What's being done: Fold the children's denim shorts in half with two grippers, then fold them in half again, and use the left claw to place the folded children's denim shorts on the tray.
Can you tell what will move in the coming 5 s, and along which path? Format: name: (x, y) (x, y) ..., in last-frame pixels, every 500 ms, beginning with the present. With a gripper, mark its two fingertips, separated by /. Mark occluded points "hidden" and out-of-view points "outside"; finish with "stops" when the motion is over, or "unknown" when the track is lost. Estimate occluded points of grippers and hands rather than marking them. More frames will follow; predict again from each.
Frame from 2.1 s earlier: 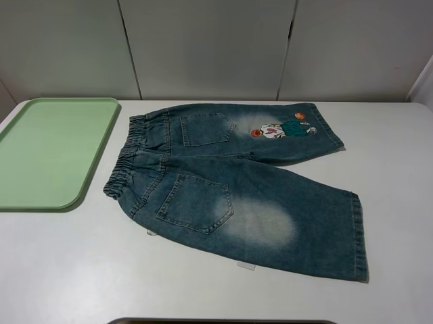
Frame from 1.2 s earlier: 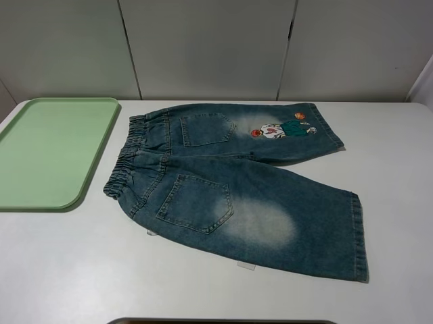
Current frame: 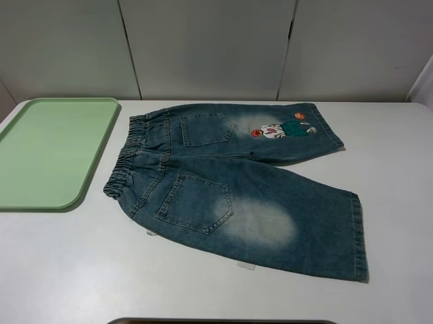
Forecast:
left gripper: outside outside outside (70, 222)/(67, 159) (100, 228)/(102, 173) (108, 201)/(111, 157) (112, 206)/(120, 165) (117, 212)/(129, 173) (124, 218)/(137, 180) stops
right gripper: outside outside (383, 183)/(422, 141) (336, 209)/(363, 157) (341, 233)/(351, 173) (339, 251)/(345, 194) (331, 254)/(339, 199) (324, 255)/(334, 202) (320, 256)/(332, 203) (324, 268)/(336, 214) (330, 277)/(339, 221)

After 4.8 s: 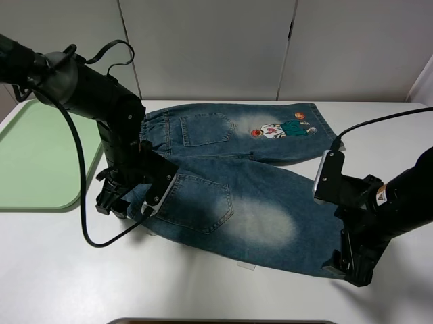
denim shorts: (237, 187) (237, 187) (236, 187) (236, 186) (235, 186) (235, 185) (234, 184) (234, 183) (234, 180) (234, 178) (231, 175)
left gripper: (122, 216)/(136, 180) (122, 216)/(136, 180) (122, 216)/(136, 180) (122, 216)/(136, 180) (122, 215)/(136, 181) (127, 208)/(135, 187) (131, 201)/(135, 194) (130, 200)/(134, 195) (128, 200)/(132, 195) (124, 199)/(127, 193) (118, 198)/(122, 192)
right gripper: (324, 268)/(336, 214) (334, 285)/(340, 230) (325, 281)/(331, 233) (316, 277)/(322, 237) (309, 273)/(314, 240) (309, 266)/(312, 246) (309, 260)/(311, 251) (312, 257)/(313, 250) (314, 249)/(315, 243) (333, 240)/(334, 233) (346, 223)/(347, 216)

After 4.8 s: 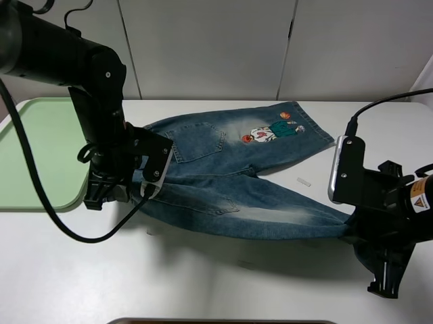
denim shorts: (233, 177) (227, 170) (220, 163) (215, 156) (214, 147) (212, 138) (208, 137) (208, 137) (211, 139) stops
left gripper: (120, 198)/(124, 192) (114, 196)/(118, 190) (108, 194)/(112, 189) (105, 186)/(109, 181) (107, 168)/(112, 163) (110, 151)/(115, 146) (115, 149)/(121, 144) (120, 147)/(126, 143) (124, 145)/(129, 140) stops
right gripper: (346, 235)/(348, 227) (345, 198)/(346, 191) (344, 162)/(343, 155) (341, 126)/(340, 118) (331, 109)/(329, 102) (320, 94)/(318, 89) (308, 94)/(306, 88) (305, 96)/(302, 90) (309, 99)/(306, 94) (312, 105)/(309, 100) (306, 103)/(304, 97)

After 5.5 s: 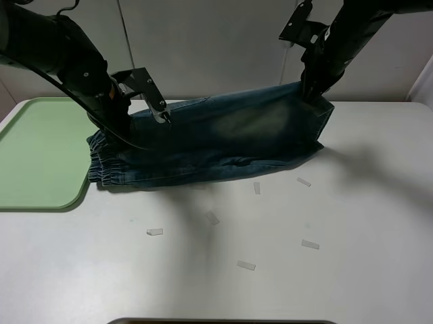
denim shorts: (210, 139) (204, 145) (202, 147) stops
left gripper: (124, 145)/(130, 140) (120, 149)/(129, 136) (111, 146)/(122, 127) (100, 135)/(110, 113) (81, 141)/(83, 114) (55, 160)/(46, 127) (30, 178)/(9, 140) (3, 193)/(0, 153) outside outside outside
right gripper: (306, 101)/(308, 97) (301, 105)/(314, 102) (304, 107)/(329, 98) (314, 108)/(350, 87) (325, 113)/(369, 89) (336, 123)/(386, 101) (348, 133)/(404, 113) (353, 144)/(411, 125) (351, 142)/(408, 123) (346, 136)/(402, 118) (334, 129)/(389, 113)

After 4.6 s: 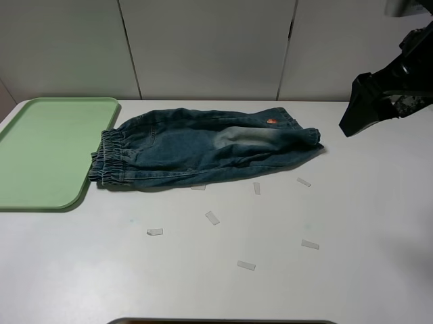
right gripper: (345, 134)/(401, 116) (331, 127)/(386, 112) (319, 112)/(364, 99) (308, 108)/(345, 94) (298, 121)/(330, 107) (294, 128)/(320, 117) (291, 130)/(315, 122) (290, 131)/(311, 125) (289, 132)/(304, 128) (290, 133)/(297, 131) (291, 134)/(297, 133)

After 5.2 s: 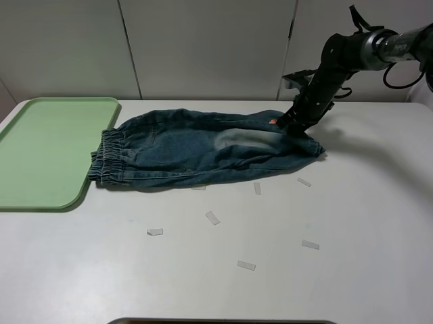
denim shorts: (203, 148) (238, 145) (276, 140) (316, 135) (336, 131) (339, 131) (331, 132) (312, 138) (299, 142) (295, 145) (293, 146)
right gripper: (292, 134)/(297, 133) (322, 121)/(328, 120) (358, 106)/(364, 105) (400, 90)/(405, 89) (425, 78)/(426, 77) (404, 72)/(409, 71) (363, 73)/(369, 72) (318, 86)/(324, 85) (291, 104)/(297, 103) (255, 109)/(285, 102) (242, 110)/(288, 100)

